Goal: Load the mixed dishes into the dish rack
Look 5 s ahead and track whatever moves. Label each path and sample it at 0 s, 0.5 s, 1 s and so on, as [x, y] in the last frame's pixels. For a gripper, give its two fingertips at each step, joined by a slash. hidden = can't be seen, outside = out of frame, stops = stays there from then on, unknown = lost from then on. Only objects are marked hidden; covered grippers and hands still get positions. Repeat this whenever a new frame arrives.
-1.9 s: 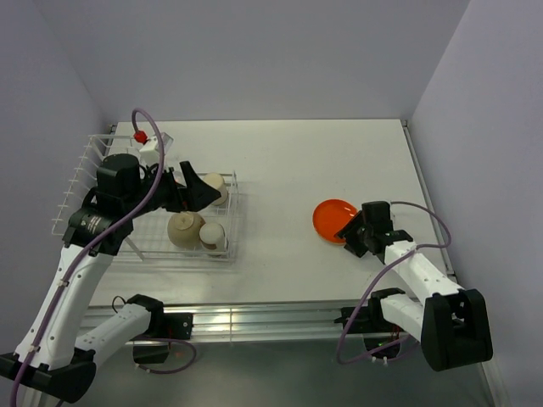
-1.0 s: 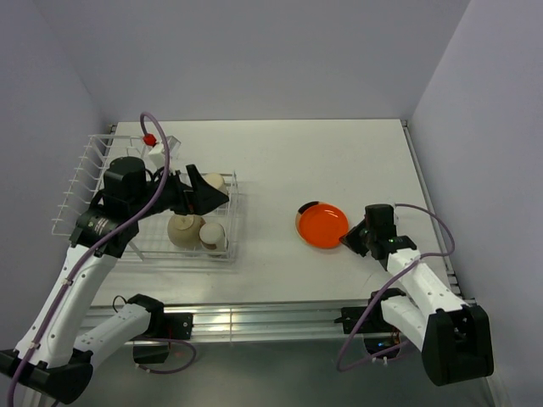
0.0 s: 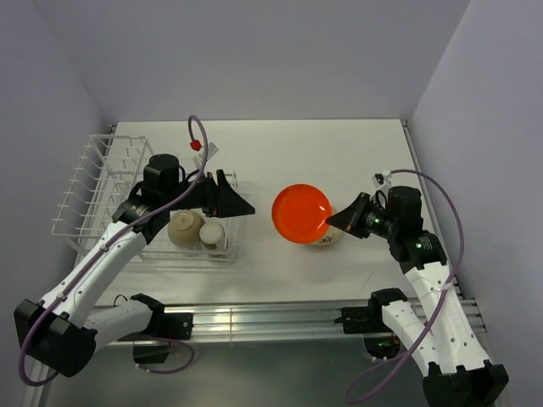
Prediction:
orange plate: [302, 214] [289, 220] [282, 218] [270, 197] [218, 128] [161, 115] [115, 135] [96, 143] [87, 151] [87, 161] [119, 105]
robot's left gripper: [243, 209]/[254, 210] [256, 208]/[267, 210] [263, 208]/[267, 209] [258, 204]/[258, 204] [192, 122]/[192, 122] [141, 121]/[141, 121] [96, 151]/[96, 151] [78, 136]/[78, 136] [58, 180]/[58, 180] [71, 172]/[71, 172] [102, 118]/[102, 117]
robot's right gripper: [328, 220]/[328, 220] [316, 222]/[316, 222] [307, 221]/[307, 221] [304, 202]/[321, 207] [326, 190]/[350, 199] [323, 213]/[350, 226] [327, 239]/[356, 249] [328, 242]/[357, 249] [326, 242]/[355, 249] [324, 241]/[353, 248] [322, 238]/[352, 244]

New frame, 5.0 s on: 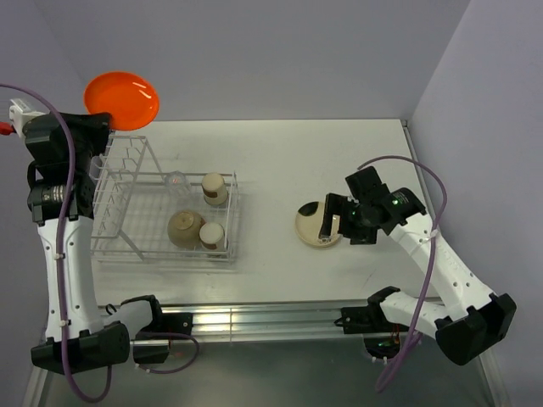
orange plate: [121, 101] [165, 124] [186, 165] [196, 179] [195, 179] [180, 174] [152, 167] [113, 185] [90, 197] [77, 213] [77, 212]
robot's left gripper: [106, 116]/[106, 115] [149, 137]/[149, 137] [165, 170]/[165, 169] [175, 182]/[175, 181] [174, 180]/[176, 179] [143, 192]/[157, 176] [112, 256]/[115, 230] [119, 279]/[108, 257] [130, 283]/[112, 262] [129, 284]/[107, 265] [130, 284]/[105, 266]
robot's right gripper: [321, 236]/[350, 241] [265, 172]/[288, 172] [205, 157]/[224, 150] [208, 167]/[215, 164] [210, 166]/[210, 166] [198, 169]/[199, 168] [159, 153]/[160, 152] [122, 181]/[123, 180] [102, 185]/[102, 183] [90, 200]/[90, 199] [89, 200]/[91, 197]

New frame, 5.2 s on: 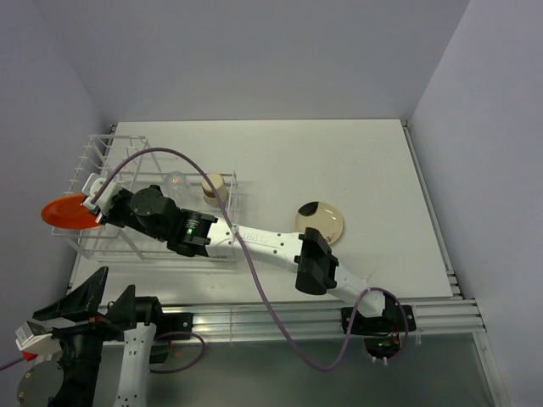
orange plate: [76, 211] [75, 206] [76, 203] [73, 200] [77, 201] stops
robot's left gripper: [130, 284]/[105, 266] [132, 283]/[106, 264] [135, 282]/[111, 261] [137, 281]/[113, 260] [138, 281]/[114, 259] [143, 281]/[121, 259] [143, 254]/[138, 226] [152, 227]/[153, 199] [158, 221]/[163, 194] [160, 195]/[164, 166] [196, 182]/[205, 156]
robot's right gripper: [93, 199]/[97, 192] [94, 193]/[94, 193] [94, 194]/[96, 190] [87, 206]/[99, 185] [99, 216]/[115, 188] [113, 210]/[132, 179] [172, 160]/[201, 141] [299, 140]/[323, 148] [312, 194]/[332, 205] [325, 215]/[340, 223] [335, 219]/[348, 227]

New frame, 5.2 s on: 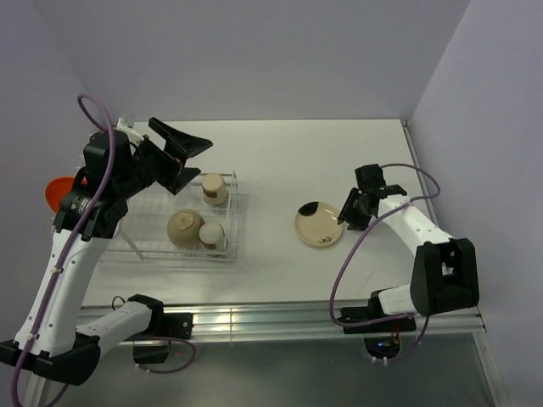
cream plate with black patch: [319, 224] [319, 224] [319, 224] [319, 224] [320, 223] [314, 216] [305, 203] [297, 199] [294, 200] [293, 200] [286, 202]
robot's left gripper: [198, 169]/[210, 143] [197, 175]/[215, 153] [203, 179]/[224, 159] [204, 179]/[225, 160] [229, 185]/[250, 170] [257, 203]/[277, 191] [263, 214]/[282, 204] [262, 212]/[281, 204] [264, 200]/[284, 193] [251, 198]/[273, 192] [257, 198]/[277, 193]
robot's right gripper: [339, 222]/[349, 228] [338, 231]/[346, 235] [338, 232]/[342, 234] [340, 233]/[340, 233] [344, 229]/[344, 229] [338, 224]/[338, 224] [330, 203]/[330, 203] [323, 204]/[323, 204] [320, 207]/[320, 207] [322, 204]/[322, 204] [315, 206]/[315, 206]

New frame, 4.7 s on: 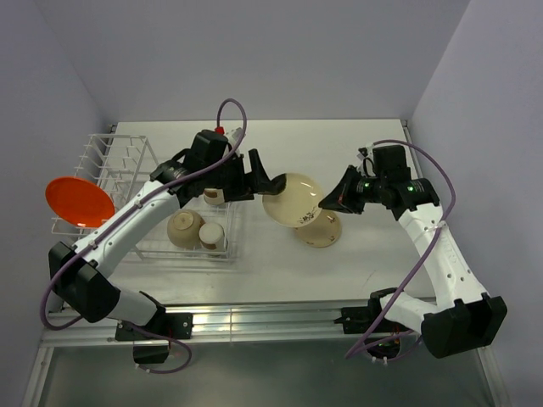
cream plate with black patch: [292, 200] [281, 203] [273, 202] [254, 203] [224, 203] [193, 168] [158, 157] [126, 154] [99, 164] [86, 172] [86, 176]
robot's left gripper: [253, 197]/[275, 191] [263, 197]/[277, 194] [264, 190]/[265, 189] [249, 192]/[250, 192] [217, 191]/[235, 185] [138, 199]/[154, 190] [124, 223]/[125, 217] [127, 238]/[125, 233] [113, 250]/[103, 248] [106, 253]/[92, 250] [103, 256]/[87, 254]
robot's right gripper: [320, 205]/[320, 205] [309, 207]/[309, 207] [298, 196]/[302, 199] [270, 188]/[272, 188] [237, 190]/[237, 190] [213, 151]/[213, 151] [172, 145]/[172, 145] [137, 132]/[137, 132] [114, 151]/[114, 151] [104, 159]/[104, 159] [102, 164]/[102, 164]

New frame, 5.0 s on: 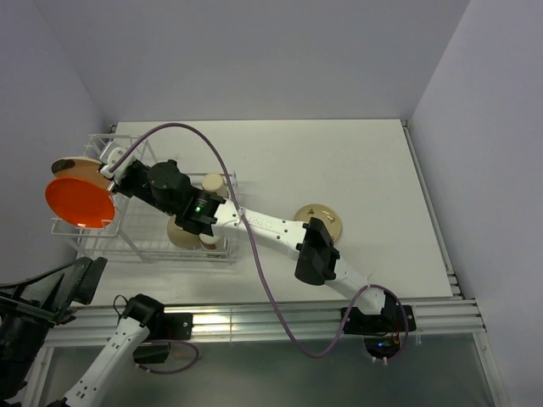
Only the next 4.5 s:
beige plate with small floral motifs: [317, 226] [317, 226] [317, 226] [317, 226] [317, 226] [317, 226] [317, 226] [316, 225] [309, 218] [303, 181]
robot's left gripper: [103, 256]/[88, 254] [105, 257]/[90, 253] [103, 258]/[87, 255] [105, 259]/[90, 256] [112, 260]/[101, 254] [167, 211]/[187, 195] [189, 198]/[210, 184] [195, 199]/[216, 186] [199, 203]/[220, 191] [218, 199]/[238, 188]
robot's right gripper: [101, 165]/[101, 165] [101, 166]/[101, 166] [97, 180]/[106, 166] [94, 183]/[116, 154] [112, 163]/[139, 136] [309, 134]/[340, 141] [325, 230]/[346, 247] [322, 237]/[335, 253] [325, 236]/[325, 236] [326, 193]/[326, 193]

